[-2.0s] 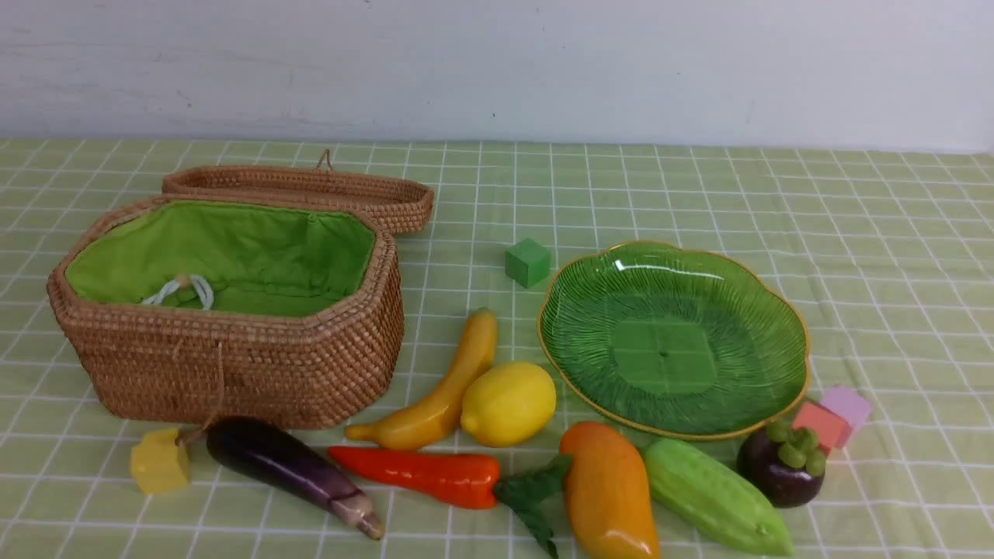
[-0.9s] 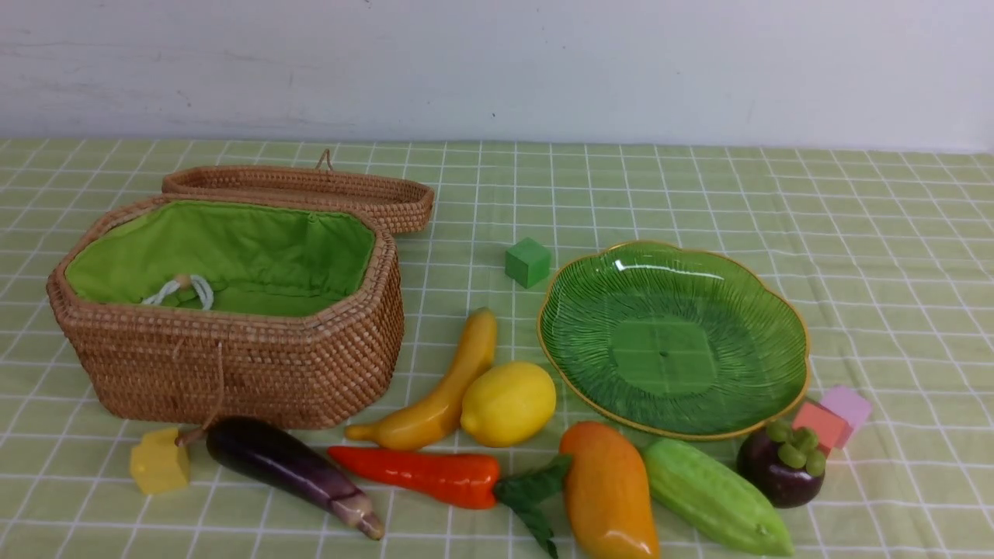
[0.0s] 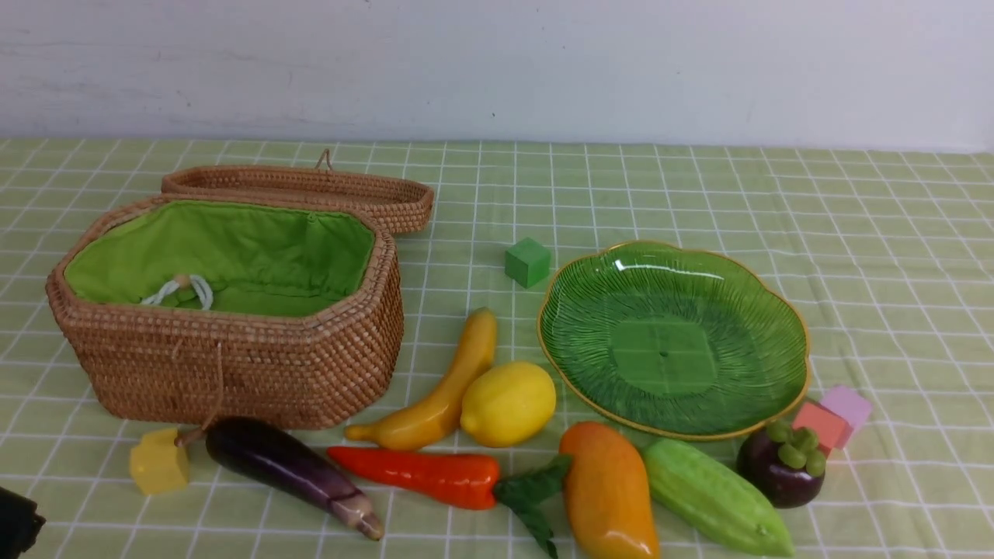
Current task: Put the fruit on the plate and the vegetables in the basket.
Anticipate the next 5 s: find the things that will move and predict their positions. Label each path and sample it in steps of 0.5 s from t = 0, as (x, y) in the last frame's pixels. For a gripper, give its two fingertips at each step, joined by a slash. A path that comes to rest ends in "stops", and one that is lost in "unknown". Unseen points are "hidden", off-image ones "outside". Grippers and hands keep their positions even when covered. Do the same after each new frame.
purple eggplant: (290, 471) (290, 471) (290, 471) (290, 471) (290, 471) (287, 473) (278, 480) (250, 494) (205, 426) (163, 276) hidden
robot's left gripper: (17, 524)/(20, 509) (33, 444)/(34, 444) (207, 433)/(207, 433) (241, 535)/(242, 535) (291, 475)/(294, 545) (310, 443)/(297, 511) (316, 462)/(301, 519) (302, 474)/(294, 519) (242, 454)/(239, 506) (222, 204)/(220, 258) (219, 191)/(222, 237)

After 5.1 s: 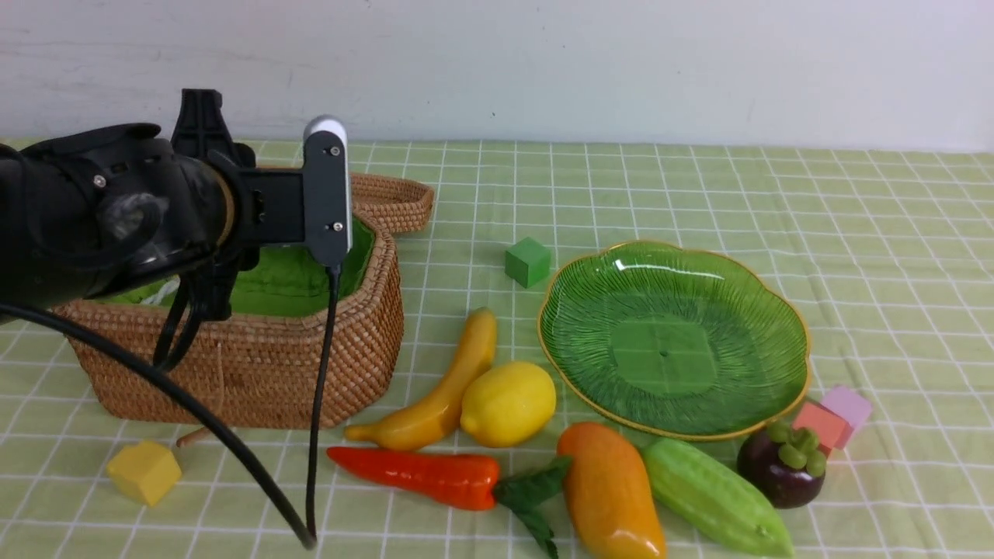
orange carrot with leaves: (450, 480) (450, 480) (450, 480) (450, 480) (450, 480) (450, 480) (450, 480) (447, 462) (419, 359) (336, 255) (295, 233)
robot's left gripper: (234, 185)/(237, 231) (230, 187)/(238, 233) (218, 180)/(241, 252) (359, 264)/(371, 277) (404, 516)/(406, 518) (429, 450)/(436, 509) (430, 459)/(433, 514) (418, 485)/(420, 522) (390, 350)/(403, 397) (282, 214)/(290, 258) (245, 206)/(252, 245)

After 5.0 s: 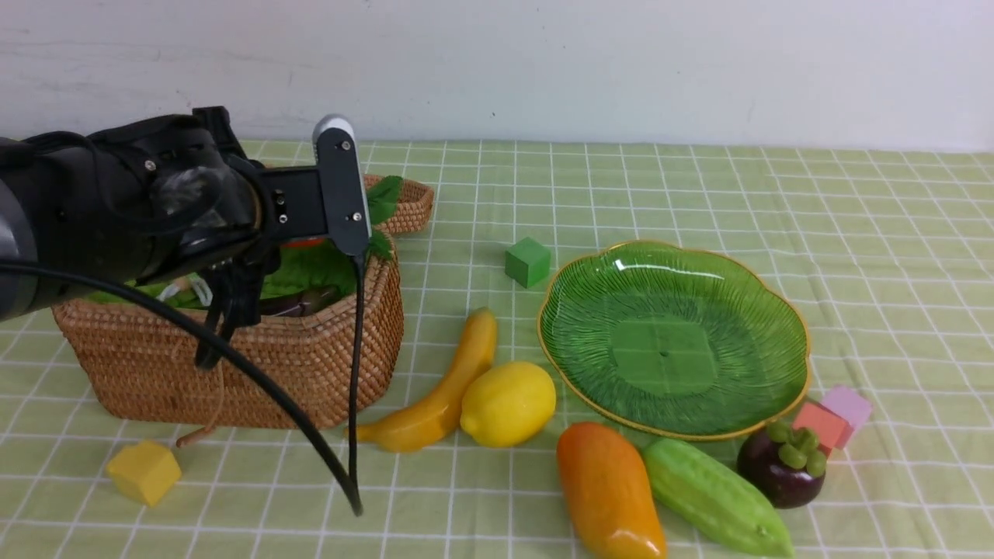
orange carrot with leaves: (295, 233) (289, 237) (285, 287) hidden hidden hidden hidden (289, 309) (289, 309) hidden hidden
yellow lemon: (508, 404) (508, 404) (508, 404) (508, 403) (510, 402) (512, 400) (508, 398) (508, 384) (599, 295) (626, 283) (627, 281)
robot's left gripper: (244, 207)/(251, 246) (229, 205)/(241, 254) (193, 164)/(238, 226) (404, 404)/(404, 404) (500, 373)/(547, 409) (500, 371)/(545, 422) (506, 367)/(549, 415) (492, 347)/(537, 396) (583, 255)/(640, 292) (608, 266)/(663, 297) (609, 262)/(665, 293)

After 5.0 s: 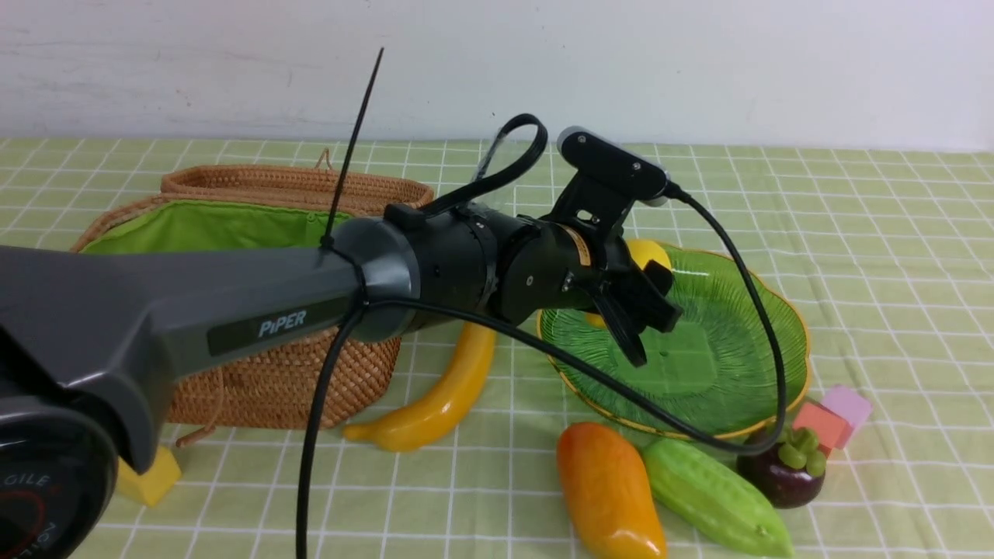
yellow lemon: (627, 281) (619, 329) (625, 323) (610, 307) (618, 314) (616, 310) (620, 314) stops
yellow banana: (443, 396) (443, 396) (443, 396) (443, 396) (443, 396) (443, 396) (443, 395) (444, 391) (545, 351) (672, 301) (694, 322)
robot's left gripper: (609, 262)/(665, 293) (604, 260)/(668, 295) (614, 291)/(645, 309) (498, 375)/(498, 375) (449, 382)/(489, 413) (447, 377)/(490, 409) (449, 377)/(491, 407) (449, 397)/(479, 418) (487, 303)/(522, 324) (671, 322)/(697, 353) (692, 303)/(723, 331)

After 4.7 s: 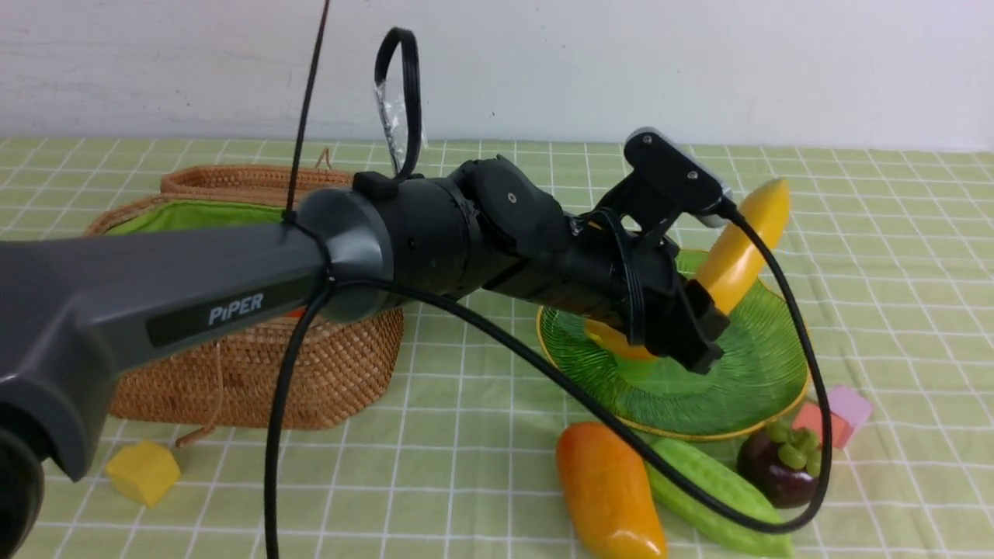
yellow banana: (702, 287) (686, 352) (680, 359) (680, 359) (680, 359) (680, 359) hidden hidden hidden hidden (680, 359)
orange mango: (609, 494) (609, 494) (609, 494) (609, 494) (609, 494) (609, 494) (605, 492) (601, 490) (622, 442) (659, 364) (696, 286)
robot's left gripper: (696, 299)/(725, 326) (684, 292)/(727, 331) (710, 198)/(750, 222) (442, 235)/(443, 235) (166, 400)/(166, 400) (72, 324)/(72, 324) (79, 309)/(79, 309) (87, 316)/(87, 316) (86, 326)/(86, 326) (88, 330)/(88, 330) (113, 355)/(113, 355)
robot's right gripper: outside outside outside (988, 480)/outside (820, 445)/(838, 439) (665, 492)/(698, 480) (565, 512)/(653, 486) (562, 514)/(637, 491) (539, 528)/(612, 509) (548, 532)/(616, 512) (622, 311)/(694, 306)

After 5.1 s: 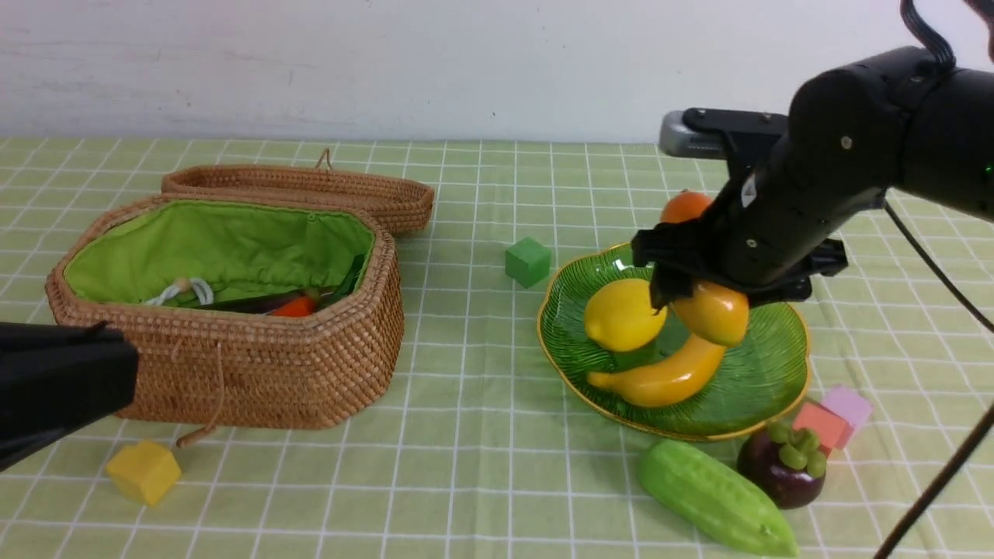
yellow banana: (680, 359) (668, 360) (649, 346) stops
orange mango: (704, 270) (727, 325) (731, 337) stops
green cucumber: (716, 497) (716, 497) (716, 497) (716, 497) (721, 495) (711, 496) (707, 498) (705, 502) (703, 507) (602, 367) (407, 196)
robot's left gripper: (124, 365)/(124, 366) (127, 382)/(128, 384) (125, 401)/(126, 404) (124, 401)/(127, 404) (126, 402)/(129, 407) (125, 401)/(130, 408) (125, 401)/(130, 408) (122, 426)/(127, 435) (122, 426)/(127, 436) (113, 415)/(120, 426) outside
robot's right gripper: (656, 299)/(725, 298) (694, 317)/(768, 322) (729, 295)/(794, 297) (737, 503)/(771, 479) (686, 528)/(736, 476) (677, 535)/(724, 486) (674, 538)/(719, 491) (677, 533)/(715, 495) (674, 543)/(713, 506) (637, 462)/(684, 433) (356, 211)/(410, 182)

